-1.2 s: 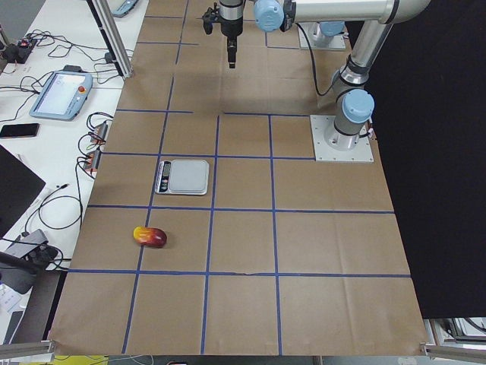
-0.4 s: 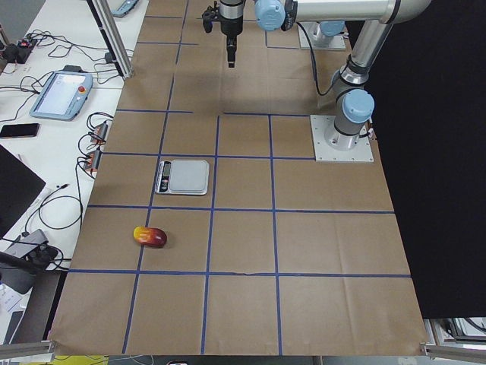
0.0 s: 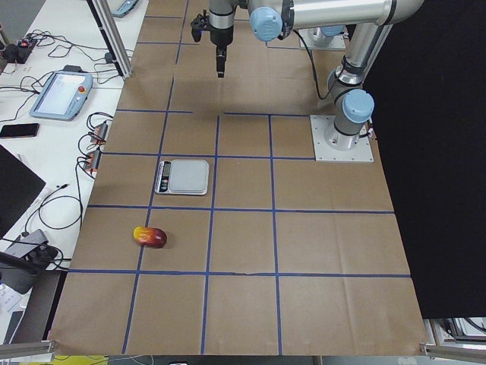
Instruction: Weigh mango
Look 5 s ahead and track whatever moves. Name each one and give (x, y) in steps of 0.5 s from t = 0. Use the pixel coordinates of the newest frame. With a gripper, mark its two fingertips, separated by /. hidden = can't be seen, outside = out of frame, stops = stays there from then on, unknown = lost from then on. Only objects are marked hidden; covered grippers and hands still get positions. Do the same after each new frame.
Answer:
red and yellow mango: (150, 236) (150, 236) (150, 236) (150, 236) (150, 236) (150, 237) (149, 237) (151, 226) (158, 192) (166, 177) (172, 175)
black robot gripper: (220, 78)/(221, 71) (191, 136)/(192, 126) (162, 195)/(164, 181) (135, 248)/(139, 231) (139, 253)/(142, 235) (141, 255)/(144, 237) (142, 253)/(144, 237) (145, 241)/(147, 226) (154, 206)/(156, 192) (162, 190)/(164, 176) (169, 187)/(171, 173)

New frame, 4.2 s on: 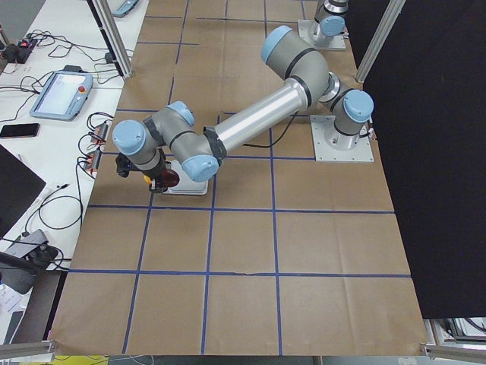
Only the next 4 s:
red and yellow mango: (162, 178) (168, 176) (175, 175) (181, 173) stops
black robot gripper: (158, 192)/(160, 178) (165, 189)/(167, 175) (172, 186)/(174, 172) (178, 182)/(180, 169) (177, 174)/(179, 161) (189, 135)/(191, 124) (203, 99)/(204, 91) (213, 85)/(213, 79) (222, 72)/(222, 66)

